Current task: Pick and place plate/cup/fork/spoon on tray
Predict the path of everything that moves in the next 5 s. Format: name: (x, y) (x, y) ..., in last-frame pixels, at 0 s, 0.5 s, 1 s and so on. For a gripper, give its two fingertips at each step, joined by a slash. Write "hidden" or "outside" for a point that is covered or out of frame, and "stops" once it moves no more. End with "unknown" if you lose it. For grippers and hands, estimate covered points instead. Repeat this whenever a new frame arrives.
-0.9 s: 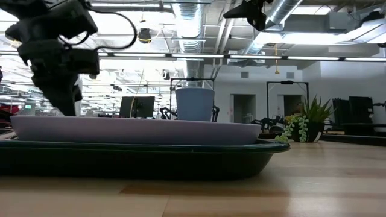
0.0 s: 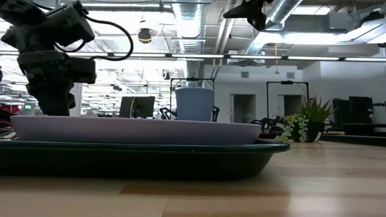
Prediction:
robot's left gripper: (69, 129)/(69, 127) (100, 58)/(101, 50) outside (88, 10)/(84, 1) (96, 47)/(92, 39) (99, 53)/(97, 44) stops
robot's right gripper: outside/(225, 18) outside outside outside (309, 7)/(297, 25) (306, 16)/(296, 34) (303, 44)/(294, 59) (305, 70)/(298, 82) stops

